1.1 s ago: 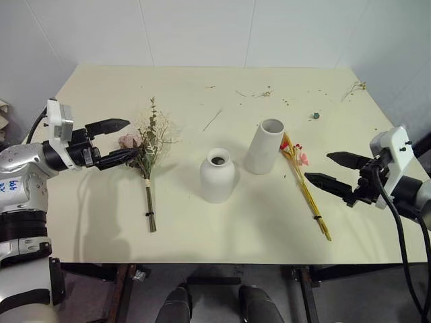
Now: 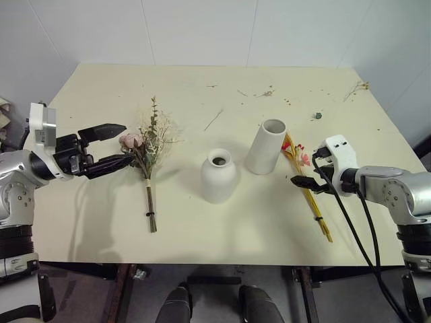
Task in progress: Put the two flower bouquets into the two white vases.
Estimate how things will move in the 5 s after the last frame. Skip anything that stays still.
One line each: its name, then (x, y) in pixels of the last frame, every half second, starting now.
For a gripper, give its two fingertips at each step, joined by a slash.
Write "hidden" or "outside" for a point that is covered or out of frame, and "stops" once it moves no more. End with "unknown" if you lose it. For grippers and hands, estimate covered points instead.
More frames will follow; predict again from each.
yellow wheat bouquet with red and pink flowers: (301, 179) (301, 179) (304, 174) (335, 51) (297, 30) (283, 45) (272, 62) (264, 75) (269, 74) stops
left gripper: (127, 128)/(135, 157) (125, 129)/(135, 158) (125, 127)/(135, 157) (125, 118)/(137, 148) (120, 134)/(129, 159) (119, 136)/(128, 161) (117, 137)/(128, 162) (117, 136)/(129, 160) (123, 132)/(137, 152) (136, 155)/(146, 168) (152, 182)/(152, 188)
right gripper: (296, 180)/(290, 179) (298, 182)/(294, 181) (302, 173)/(298, 172) (331, 62)/(328, 64) (304, 9)/(297, 9) (289, 35)/(281, 36) (276, 65)/(267, 67) (270, 95)/(258, 103) (287, 124)/(270, 151) (288, 143)/(280, 171) (293, 151)/(288, 179)

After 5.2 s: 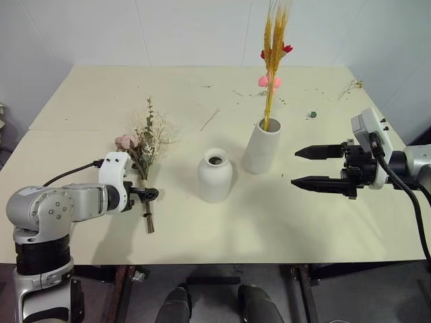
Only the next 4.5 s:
yellow wheat bouquet with red and pink flowers: (272, 74) (281, 76) stops
pink rose bouquet with greenery: (146, 157) (149, 155) (156, 119) (162, 61) (195, 42) (219, 52) (233, 64) (250, 80) (264, 96) (250, 105)
left gripper: (158, 193)/(154, 196) (157, 187)/(155, 190) (162, 159)/(160, 162) (173, 109)/(174, 112) (210, 82)/(214, 86) (230, 92)/(233, 96) (236, 108)/(239, 113) (234, 122)/(239, 136) (206, 133)/(212, 158) (158, 131)/(165, 158)
right gripper: (294, 154)/(291, 182) (296, 155)/(291, 182) (296, 154)/(290, 182) (296, 154)/(289, 181) (300, 151)/(292, 182) (313, 152)/(303, 184) (320, 153)/(309, 185) (321, 152)/(309, 184) (323, 153)/(311, 187) (337, 150)/(325, 182)

